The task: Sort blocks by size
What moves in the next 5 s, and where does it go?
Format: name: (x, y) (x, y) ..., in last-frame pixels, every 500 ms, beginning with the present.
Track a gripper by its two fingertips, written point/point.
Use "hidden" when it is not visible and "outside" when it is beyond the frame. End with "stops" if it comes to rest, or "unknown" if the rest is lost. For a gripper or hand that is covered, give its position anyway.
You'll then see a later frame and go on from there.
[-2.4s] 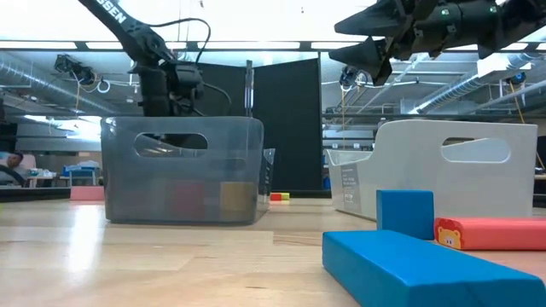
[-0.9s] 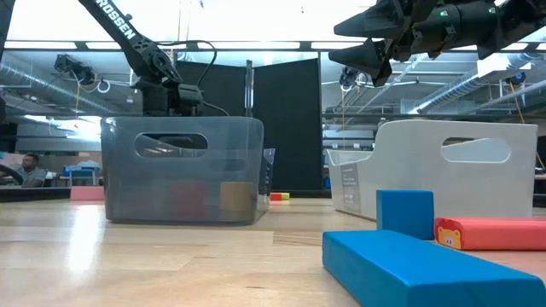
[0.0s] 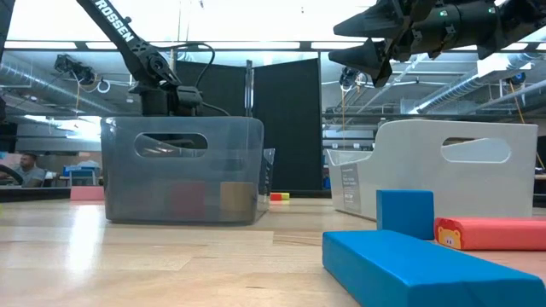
robot's left gripper: (158, 186)/(167, 187) (164, 184)/(170, 185) (239, 120)/(243, 113) (322, 38)/(321, 21) (354, 7)/outside (384, 86)/(396, 63) (354, 68)/(369, 41) (266, 52)/(268, 23) (235, 46)/(234, 15) (227, 46)/(224, 16) (226, 46)/(223, 15)
robot's right gripper: (336, 32)/(331, 56) (336, 32)/(331, 56) outside outside outside outside (364, 4)/(363, 28) (392, 131)/(411, 136) (416, 174)/(436, 172) (423, 189)/(443, 185) (420, 195)/(439, 190)

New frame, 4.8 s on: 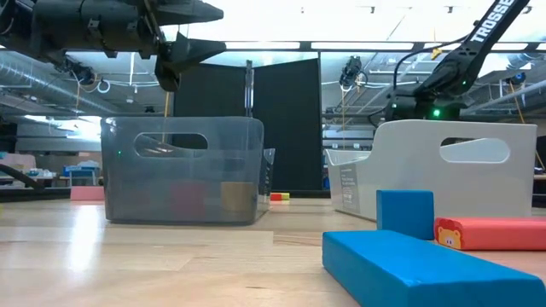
small blue block: hidden hidden hidden hidden (319, 25) (226, 138) (207, 192) (207, 200) stops
robot's left gripper: (226, 46)/(223, 15) (226, 46)/(223, 15) (226, 46)/(222, 14) (226, 46)/(222, 15) (226, 43)/(223, 12) (225, 44)/(224, 13) (218, 59)/(219, 33) (172, 78)/(171, 64) (44, 144)/(14, 137) outside outside
robot's right gripper: (422, 193)/(441, 188) (424, 194)/(436, 191) (399, 158)/(410, 158) outside outside/(315, 14) (234, 62)/(238, 82) (298, 44)/(299, 68) (367, 41)/(361, 62) (366, 48)/(361, 69) stops

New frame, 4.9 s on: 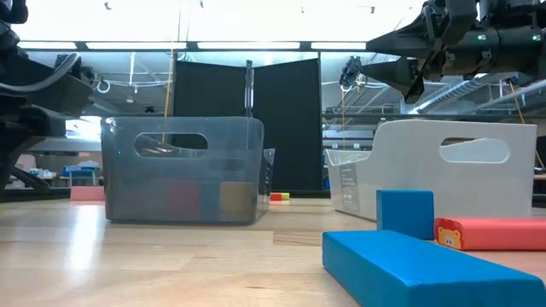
robot's left gripper: outside outside outside outside outside outside (428, 104)/(439, 95) (344, 69)/(367, 40) (231, 15)/outside outside (216, 7)/outside
robot's right gripper: (366, 48)/(361, 69) (366, 47)/(361, 69) (366, 43)/(361, 65) (365, 43)/(361, 65) (361, 33)/(358, 56) outside outside outside/(378, 5) outside/(494, 69) outside outside

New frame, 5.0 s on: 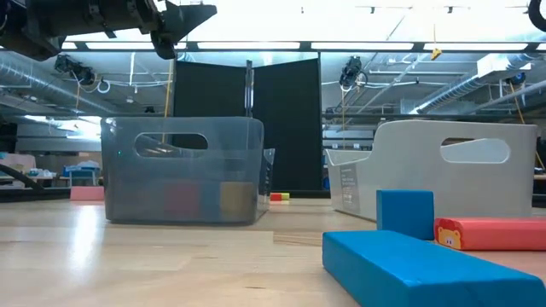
small yellow block: hidden hidden hidden (250, 86) (245, 177) hidden hidden hidden hidden hidden hidden
robot's left gripper: (216, 7)/outside (215, 5)/outside outside outside (208, 12)/outside (180, 82)/(185, 81) (156, 130)/(160, 134) (147, 163)/(126, 167) (140, 188)/(117, 195) (140, 197)/(118, 205) (146, 190)/(138, 194)
robot's right gripper: outside outside outside (238, 72)/(242, 80) (274, 39)/(282, 58) (372, 11)/(367, 32) (382, 5)/(372, 28) outside/(377, 23) stops

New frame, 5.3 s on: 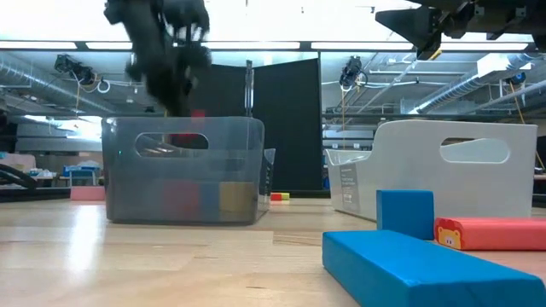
small red block: (191, 125) (200, 127) (204, 176) (203, 201) stops
long tan block: hidden hidden hidden hidden hidden hidden hidden (369, 124) hidden (390, 78) hidden
robot's left gripper: (193, 128)/(189, 128) (206, 132)/(193, 127) (229, 60)/(220, 39) (210, 28)/outside (201, 18)/outside (192, 11)/outside (192, 12)/outside (193, 19)/outside (197, 26)/outside (198, 28)/outside (199, 47)/(203, 19)
robot's right gripper: outside/(376, 17) outside/(372, 17) (362, 30)/(371, 45) (382, 123)/(402, 124) (396, 171)/(419, 167) (405, 199)/(424, 195) (409, 201)/(418, 199) (362, 121)/(368, 124) outside (389, 76)/(385, 87) (396, 73)/(382, 103)

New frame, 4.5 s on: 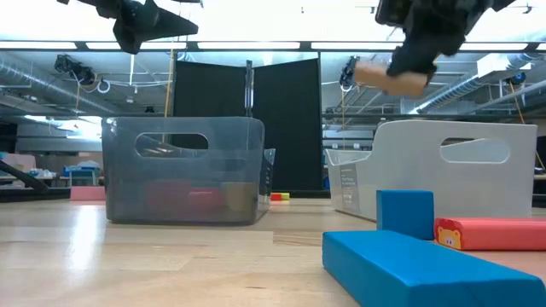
red cube block: hidden hidden hidden hidden hidden (75, 79) (134, 121) (207, 172) stops
robot's left gripper: (198, 28)/outside (199, 47)/(203, 19) (114, 85)/(74, 57) outside outside outside (220, 124)/(219, 123) (229, 118)/(230, 110) (233, 95)/(238, 88) (228, 63)/(235, 50) (229, 61)/(237, 47)
robot's right gripper: (389, 76)/(385, 87) (396, 73)/(382, 103) (396, 24)/(382, 55) (390, 27)/(377, 57) (390, 26)/(377, 56) (387, 29)/(375, 56) (381, 29)/(372, 55) (384, 48)/(370, 78) outside/(407, 40) (408, 31)/(382, 60) outside/(535, 6)

